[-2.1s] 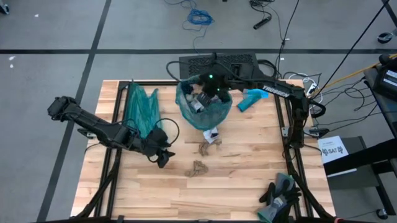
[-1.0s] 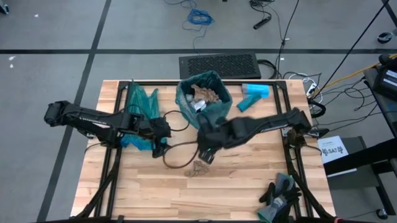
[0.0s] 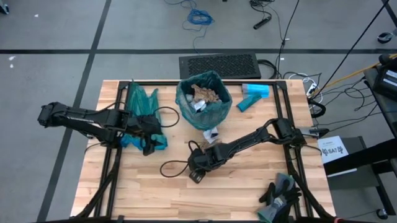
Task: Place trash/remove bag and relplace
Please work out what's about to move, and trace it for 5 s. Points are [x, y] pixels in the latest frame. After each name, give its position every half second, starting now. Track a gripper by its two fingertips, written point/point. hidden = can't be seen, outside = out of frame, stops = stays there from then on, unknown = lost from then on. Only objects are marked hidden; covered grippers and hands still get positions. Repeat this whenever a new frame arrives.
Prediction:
crumpled brown paper: hidden hidden hidden [202, 120] [199, 98] [202, 96] stops
crumpled brown paper: [208, 146] [208, 146] [208, 146] [208, 146] [208, 146] [208, 146] [208, 146] [208, 146] [208, 146] [208, 145] [208, 138]
robot's left gripper: [162, 135]/[163, 144] [162, 135]/[163, 145] [163, 134]/[164, 143] [170, 134]/[171, 143] [177, 134]/[179, 142] [177, 134]/[179, 142] [178, 135]/[178, 144] [178, 135]/[178, 144] [177, 138]/[177, 148] stops
robot's right gripper: [198, 171]/[201, 167] [205, 169]/[205, 169] [207, 157]/[207, 157] [207, 125]/[207, 125] [209, 93]/[209, 93] [215, 97]/[219, 94] [228, 123]/[231, 118] [208, 145]/[211, 142] [200, 154]/[204, 151] [203, 151]/[204, 151] [207, 151]/[207, 151]

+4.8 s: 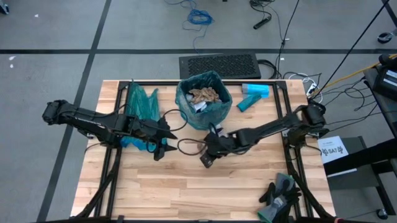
crumpled brown paper: [208, 145] [208, 128] [200, 92] [198, 93] stops
crumpled white paper: [217, 131] hidden [216, 131] [216, 131] [216, 131] [216, 131] [216, 131] [215, 131] [214, 136] [215, 147] [215, 136]
robot's right gripper: [204, 155]/[204, 155] [206, 138]/[206, 138] [201, 101]/[201, 101] [201, 97]/[204, 94] [225, 99]/[229, 96] [241, 122]/[246, 119] [227, 134]/[231, 134] [220, 133]/[223, 134] [218, 131]/[219, 131] [219, 147]/[219, 147] [225, 136]/[225, 136]

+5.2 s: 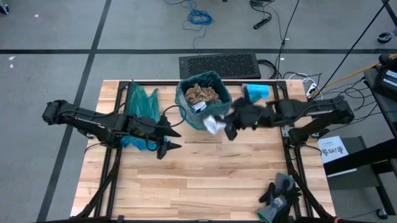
crumpled white paper: [214, 125] [207, 111] [201, 101] [202, 102] [202, 102] [202, 102] [202, 102] [199, 102] [196, 103] stops
robot's left gripper: [181, 137]/[181, 146] [182, 128]/[185, 137] [181, 121]/[185, 128] [171, 105]/[176, 112] [167, 103]/[171, 110] [171, 97]/[176, 102] [171, 97]/[176, 99] [171, 99]/[177, 101] [170, 100]/[176, 102] [171, 103]/[177, 105] [170, 104]/[176, 106]
robot's right gripper: [223, 119]/[223, 119] [214, 90]/[214, 90] [206, 92]/[209, 90] [222, 83]/[227, 80] [239, 98]/[244, 97] [234, 96]/[237, 95] [230, 112]/[230, 110] [230, 98]/[231, 96] [222, 115]/[222, 114] [230, 102]/[231, 102] [222, 102]/[223, 103]

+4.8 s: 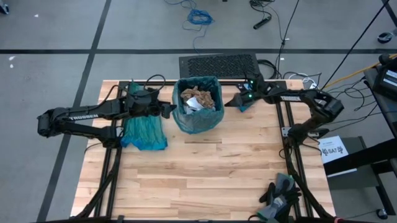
robot's right gripper: [224, 105]/[225, 106] [223, 106]/[223, 107] [224, 106]/[224, 106] [227, 93]/[227, 93] [203, 88]/[203, 88] [186, 85]/[186, 84] [202, 79]/[202, 79] [231, 78]/[233, 76] [242, 84]/[247, 81] [241, 99]/[247, 98] [230, 87]/[231, 89]

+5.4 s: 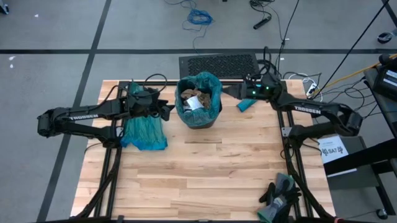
robot's left gripper: [168, 102]/[175, 106] [168, 102]/[175, 106] [168, 101]/[175, 106] [168, 101]/[175, 106] [167, 102]/[173, 108] [167, 102]/[173, 107] [164, 103]/[171, 107] [169, 108]/[174, 110] [168, 107]/[170, 106] [172, 102]/[174, 100] [183, 104]/[185, 103]
robot's right gripper: [220, 88]/[220, 89] [211, 82]/[210, 83] [208, 67]/[206, 67] [210, 64]/[210, 65] [220, 81]/[222, 82] [229, 74]/[231, 73] [234, 82]/[239, 81] [235, 84]/[239, 83] [240, 84]/[246, 83] stops

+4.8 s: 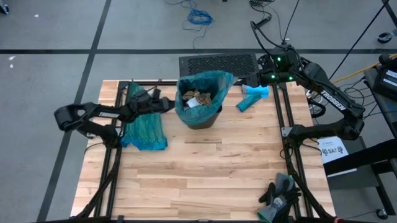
robot's left gripper: [179, 104]/[181, 102] [184, 105]/[185, 105] [185, 105]/[185, 104] [185, 107]/[185, 107] [179, 96]/[179, 96] [181, 81]/[181, 81] [168, 90]/[168, 90] [162, 102]/[162, 102] [170, 106]/[171, 105] [176, 107]/[176, 107] [176, 102]/[175, 103]
robot's right gripper: [240, 82]/[246, 81] [241, 83]/[246, 83] [241, 84]/[247, 82] [242, 84]/[247, 82] [238, 80]/[243, 79] [224, 79]/[229, 77] [231, 81]/[235, 79] stops

